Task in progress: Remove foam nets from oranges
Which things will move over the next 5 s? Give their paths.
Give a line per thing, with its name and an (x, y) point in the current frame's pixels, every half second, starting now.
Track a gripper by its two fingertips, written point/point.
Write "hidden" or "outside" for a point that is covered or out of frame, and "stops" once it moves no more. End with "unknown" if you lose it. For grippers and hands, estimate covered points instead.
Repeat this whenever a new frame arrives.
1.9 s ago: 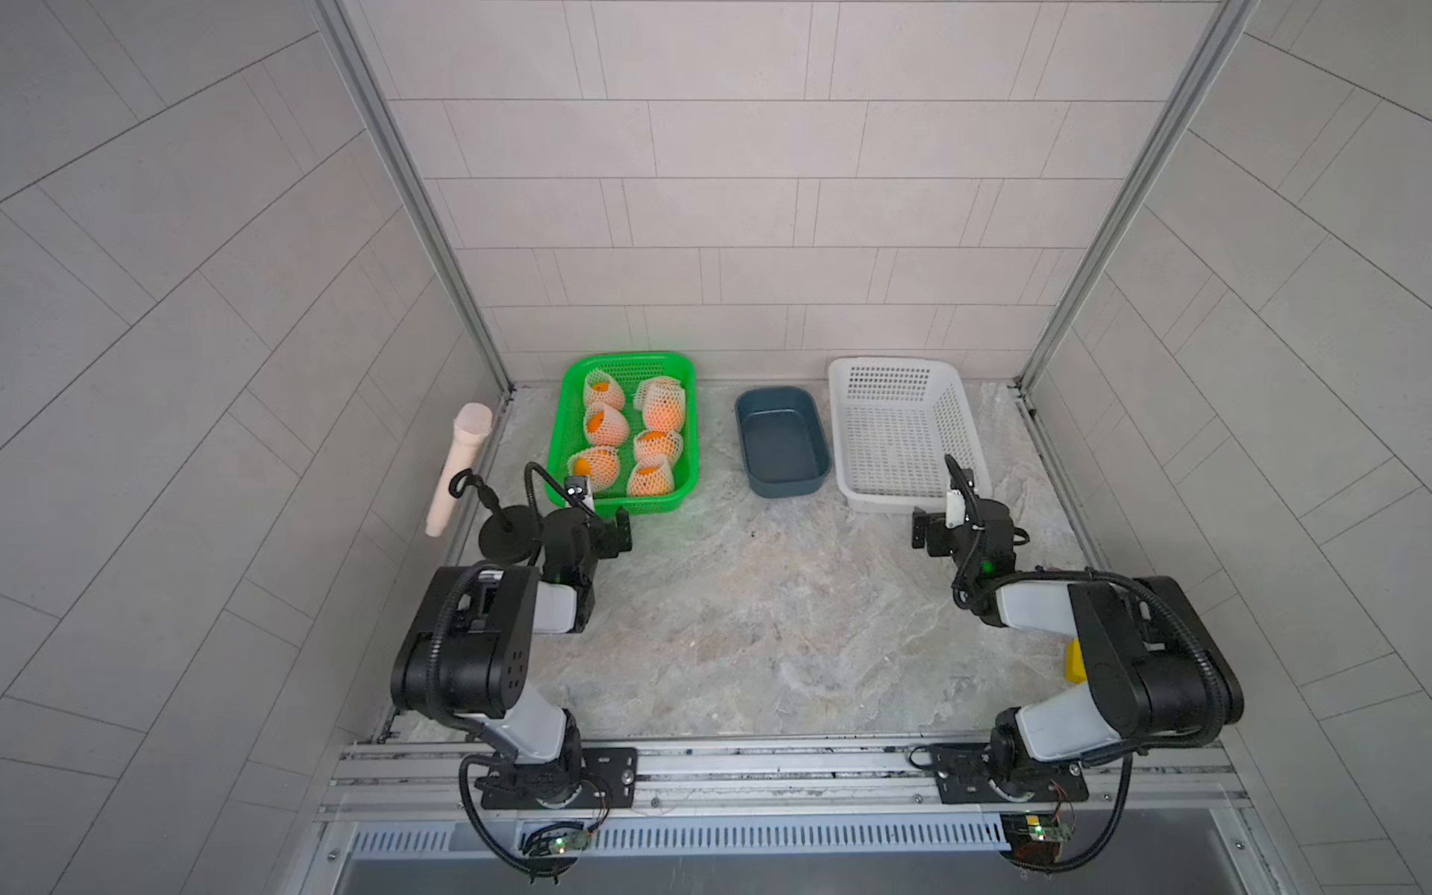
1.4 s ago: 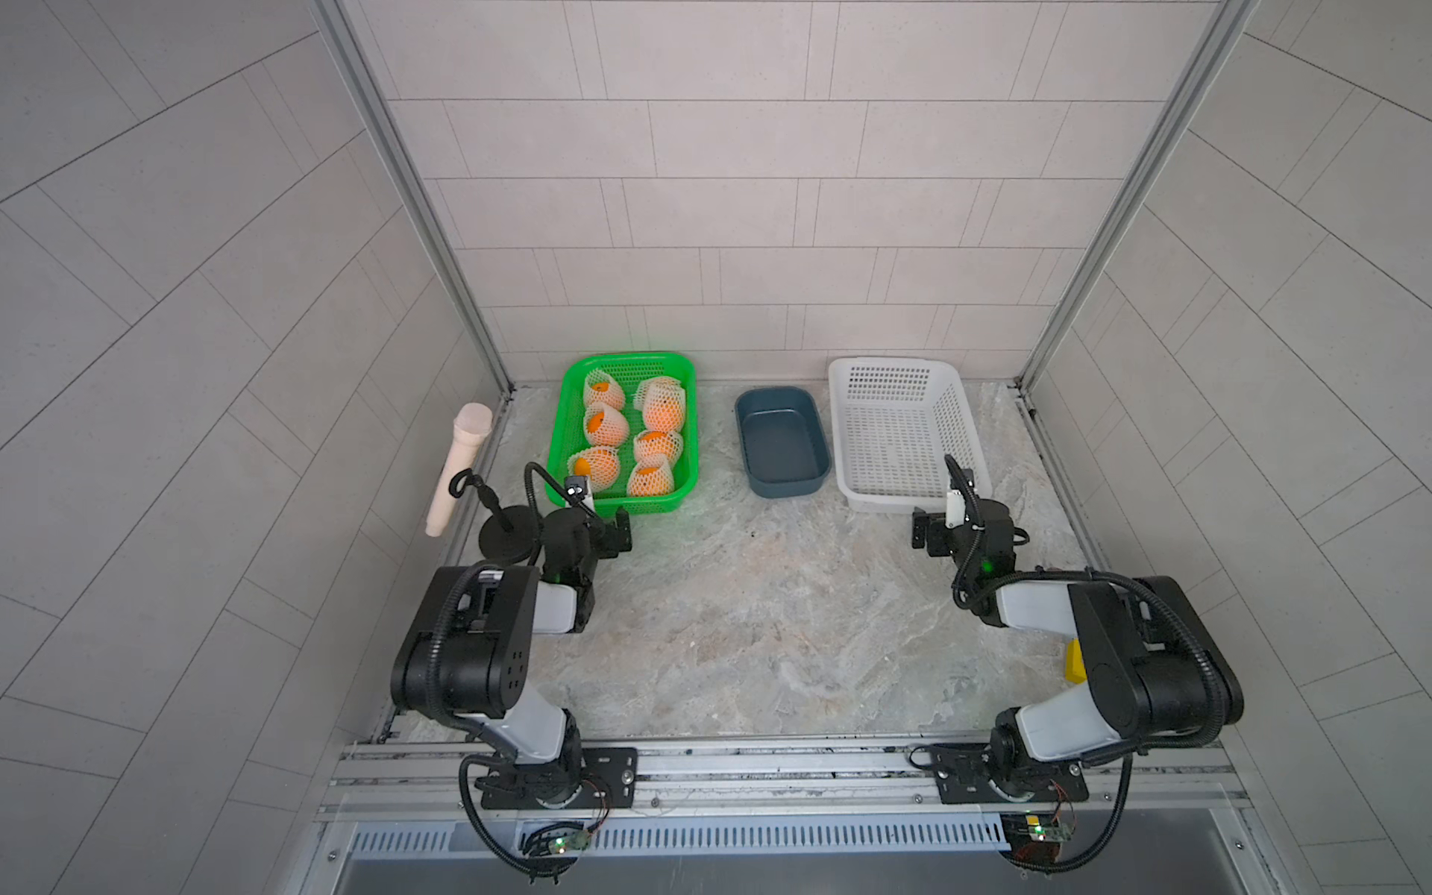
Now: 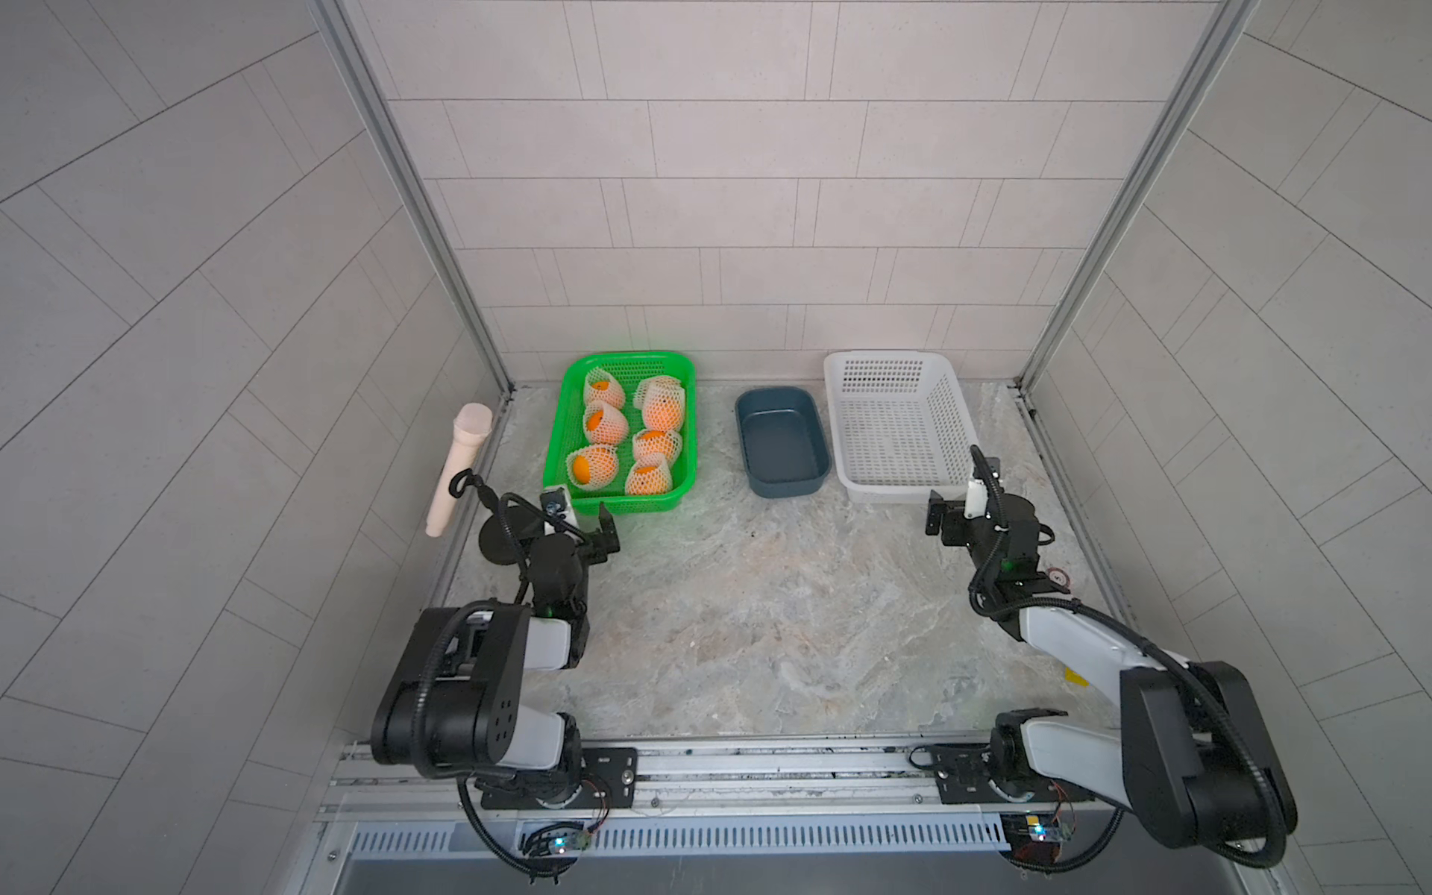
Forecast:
left gripper: (600, 506)/(606, 508) (559, 450)/(565, 452) (574, 417)/(582, 418) (612, 435)/(624, 439) (634, 464)/(666, 463) (629, 475)/(674, 473) (629, 479)/(675, 477) (629, 479)/(673, 477) (629, 479)/(671, 477) (624, 465)/(667, 463) (640, 459)/(682, 459)
right gripper: (929, 497)/(935, 492) (970, 471)/(976, 466) (949, 478)/(956, 472) (915, 506)/(922, 498) (895, 520)/(901, 511) stops

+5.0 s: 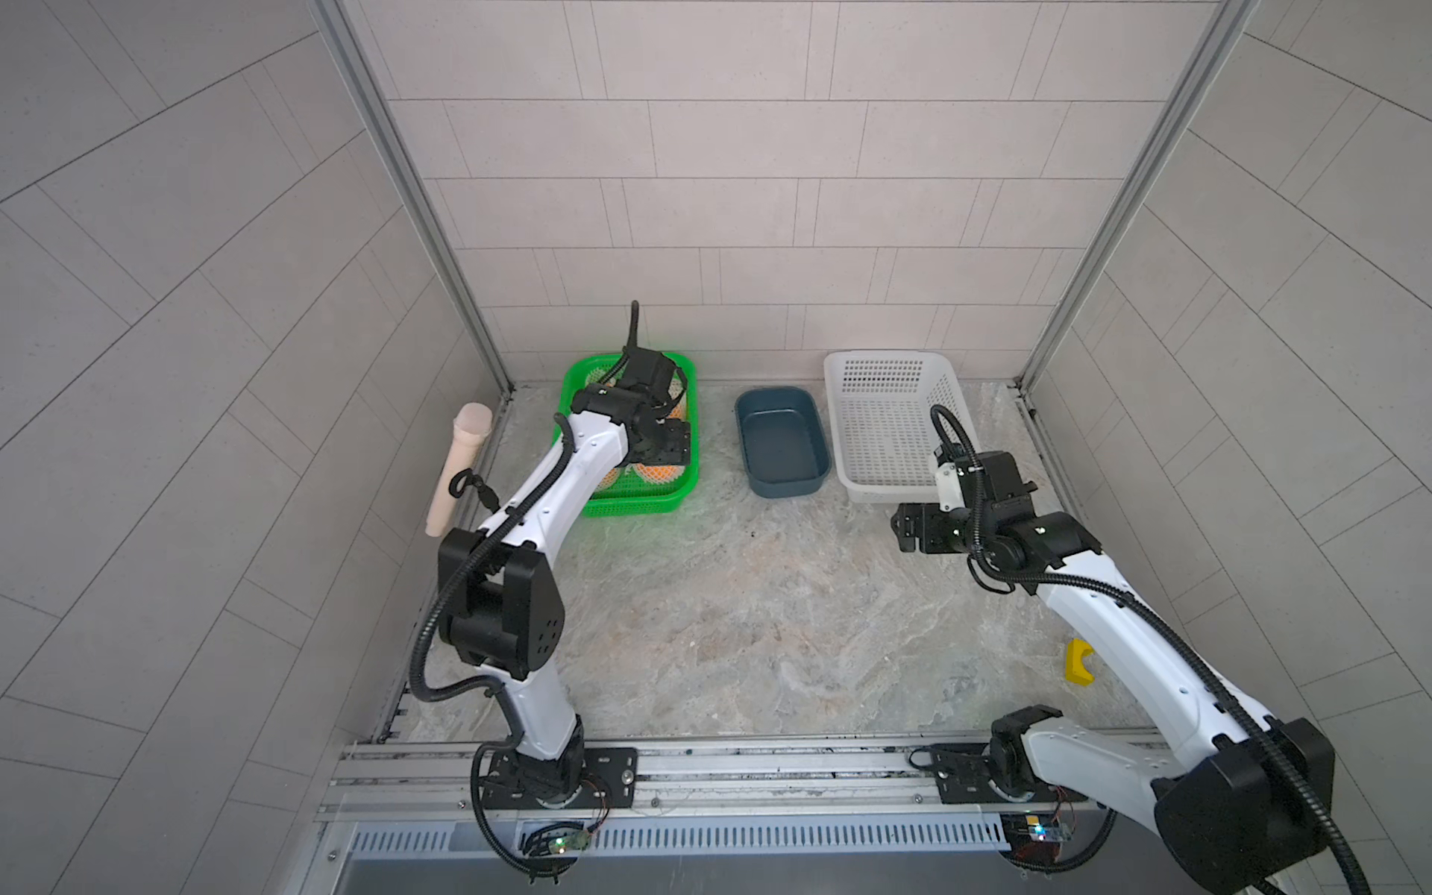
orange: (660, 463) (743, 544) (771, 551) (788, 555) (788, 554) (788, 553) (788, 553) hidden hidden hidden (785, 562)
white foam net: (660, 461) (743, 541) (771, 548) (788, 552) (789, 550) (790, 548) (790, 548) hidden hidden hidden (785, 557)
left gripper: (640, 459)/(682, 459) (727, 535)/(765, 546) (755, 542)/(792, 554) (770, 547)/(800, 562) (764, 549)/(782, 567) (759, 550)/(763, 573) (778, 542)/(785, 565) (787, 542)/(800, 559) (789, 546)/(800, 553) stops
right gripper: (893, 526)/(899, 517) (882, 537)/(888, 528) (880, 547)/(887, 538) (871, 553)/(878, 544) (849, 555)/(856, 545) (828, 557)/(835, 546) (844, 552)/(849, 541) (861, 549)/(866, 538) stops

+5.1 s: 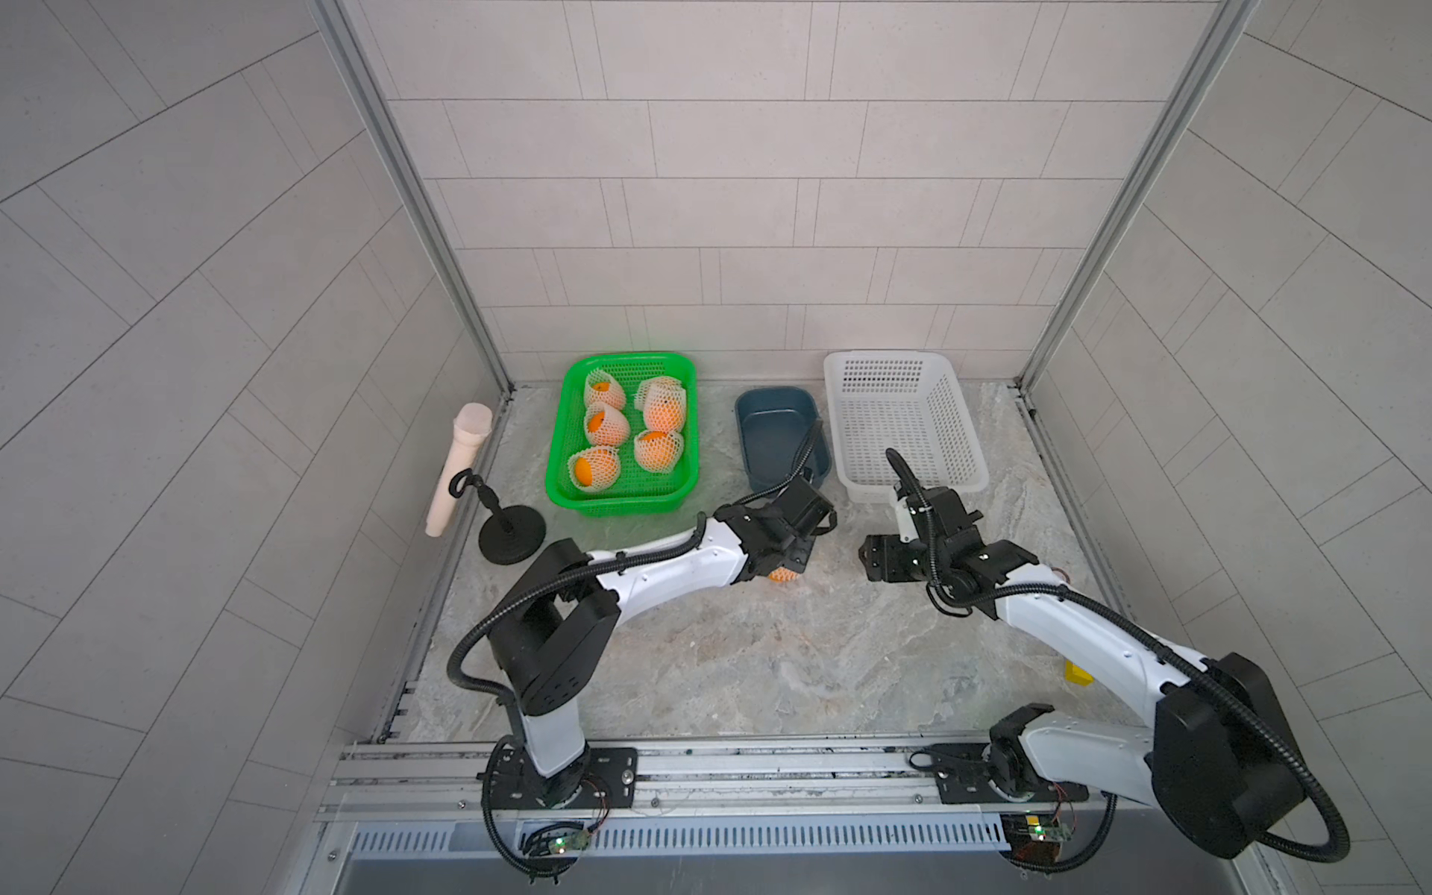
white foam net: (785, 557) (793, 543) (789, 501) (788, 432) (784, 427) (775, 423) (767, 421) stops
left gripper: (790, 537)/(797, 541) (794, 525)/(801, 529) (788, 481)/(795, 485) (774, 409)/(781, 414) (771, 413)/(777, 417) (766, 412)/(775, 422) (760, 407)/(774, 428) (755, 409)/(770, 433) (737, 435)/(751, 459) (705, 497)/(720, 519) (683, 515)/(699, 537)
right gripper: (859, 555)/(864, 544) (855, 559)/(859, 548) (851, 562)/(857, 550) (850, 564)/(855, 553) (852, 571)/(858, 560) (849, 575)/(856, 563) (845, 578)/(851, 563) (833, 580)/(841, 558) (812, 578)/(822, 548) (783, 582)/(799, 541) (776, 579)/(800, 541)

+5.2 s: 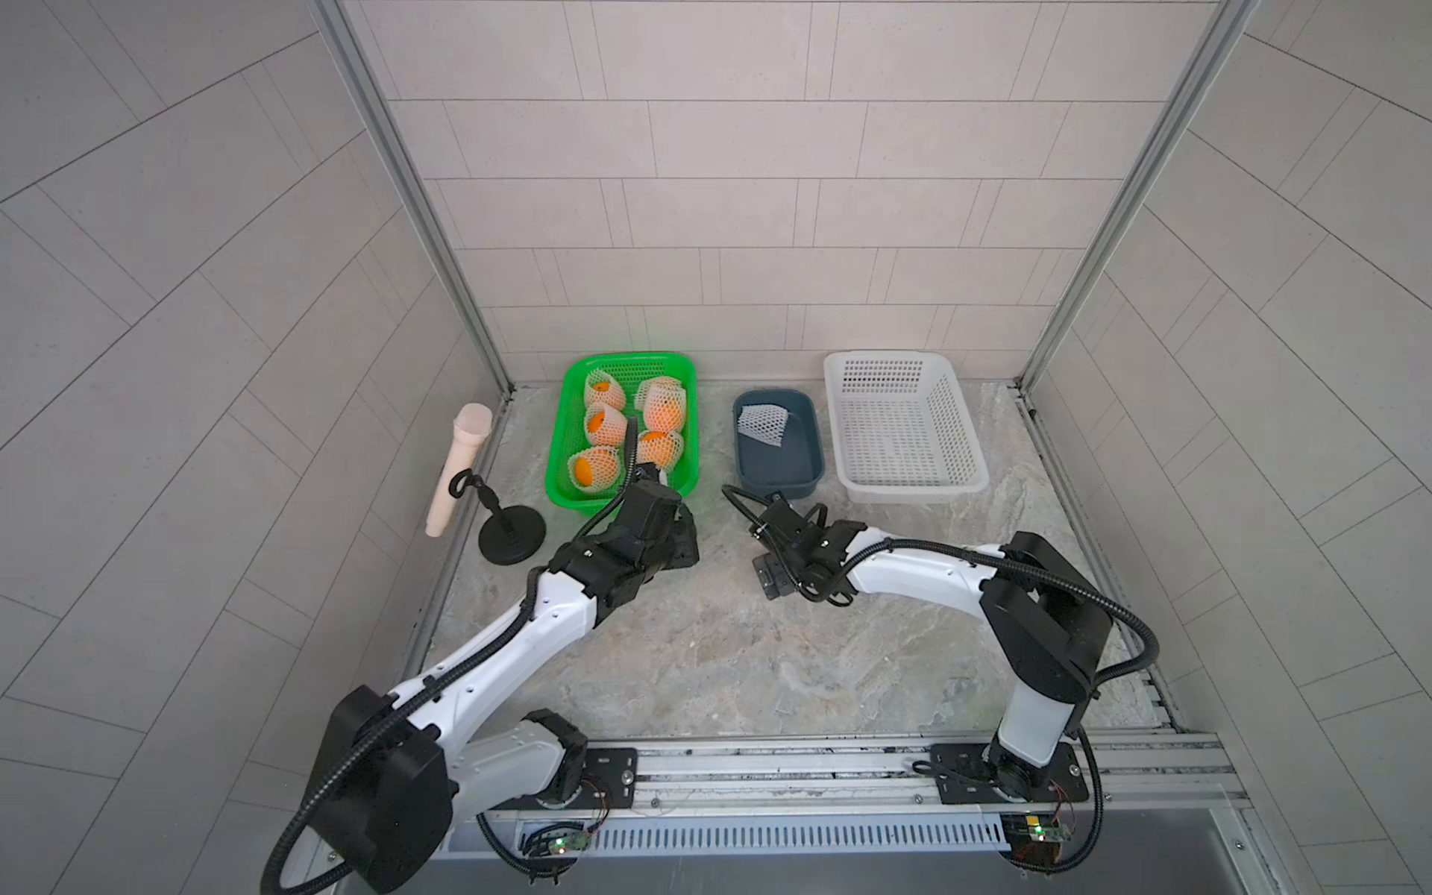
orange: hidden hidden hidden (783, 530) (817, 453) hidden hidden (857, 396) stops
left gripper: (673, 524)/(689, 546) (673, 524)/(689, 546) (673, 524)/(689, 546) (672, 524)/(689, 546) (668, 529)/(684, 551) (661, 536)/(679, 558) (658, 541)/(675, 563) stops
right gripper: (772, 577)/(801, 541) (773, 575)/(801, 543) (774, 573)/(801, 544) (771, 553)/(798, 520) (805, 471)/(831, 438) (827, 416)/(853, 384) (836, 408)/(863, 378) stops

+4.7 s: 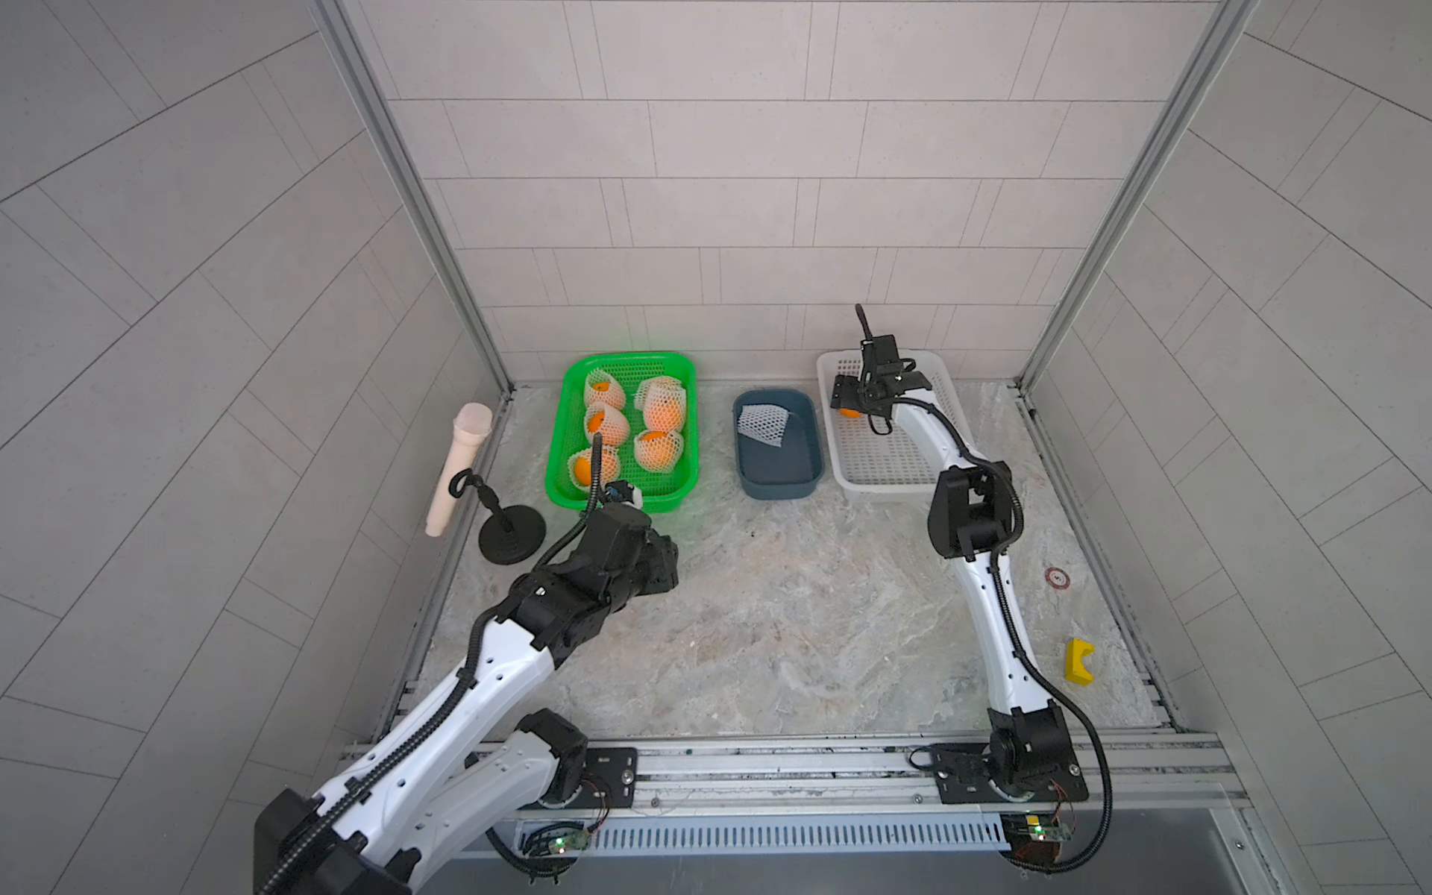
left gripper: (656, 546)/(671, 568) (656, 546)/(671, 568) (658, 546)/(673, 568) (660, 547)/(675, 569) (662, 548)/(677, 570) (662, 548)/(678, 570) (662, 546)/(678, 569) (657, 510)/(674, 529) (643, 471)/(668, 480) (639, 457)/(672, 461) (638, 449)/(678, 450)
right gripper: (837, 414)/(866, 383) (844, 416)/(868, 383) (859, 414)/(873, 383) (869, 438)/(880, 410) (880, 462)/(888, 437) (888, 478)/(894, 453) (896, 482)/(902, 458) (915, 487)/(924, 462) (914, 518)/(921, 497) (910, 528)/(916, 508) (906, 531)/(912, 511)

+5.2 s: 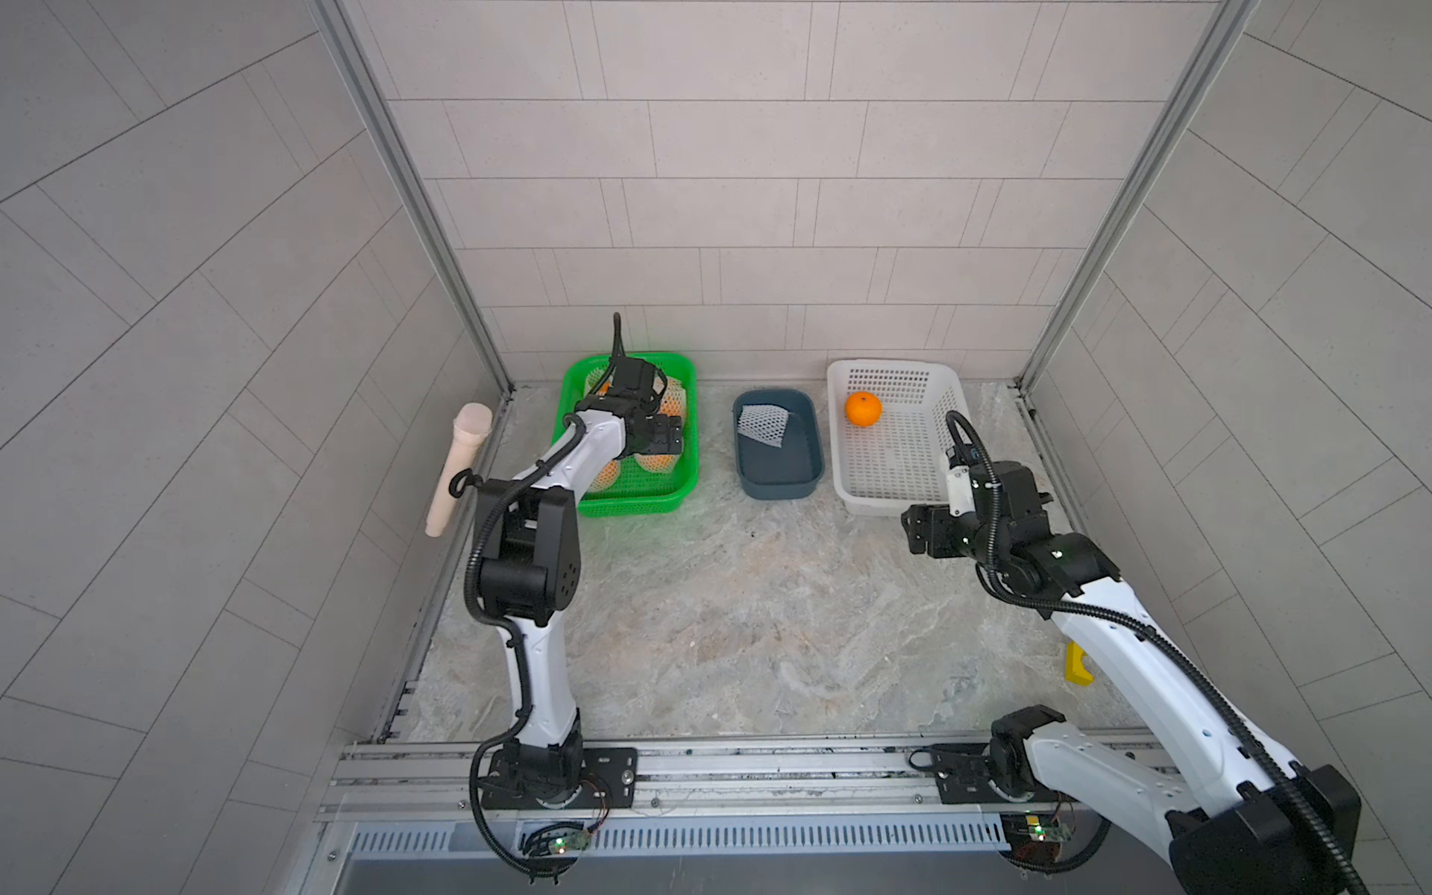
orange in foam net: (658, 450) (658, 450) (658, 450) (658, 451) (658, 452) (657, 455) (652, 457) (642, 449) (654, 438) (687, 463) (723, 508)
left gripper: (638, 445)/(680, 445) (638, 447)/(682, 447) (637, 450)/(682, 450) (636, 453)/(682, 453) (638, 454)/(680, 454) (639, 454)/(677, 454) (634, 452)/(672, 453) (626, 444)/(664, 445) (638, 432)/(676, 433) (672, 456)/(710, 462) (709, 501)/(745, 512)

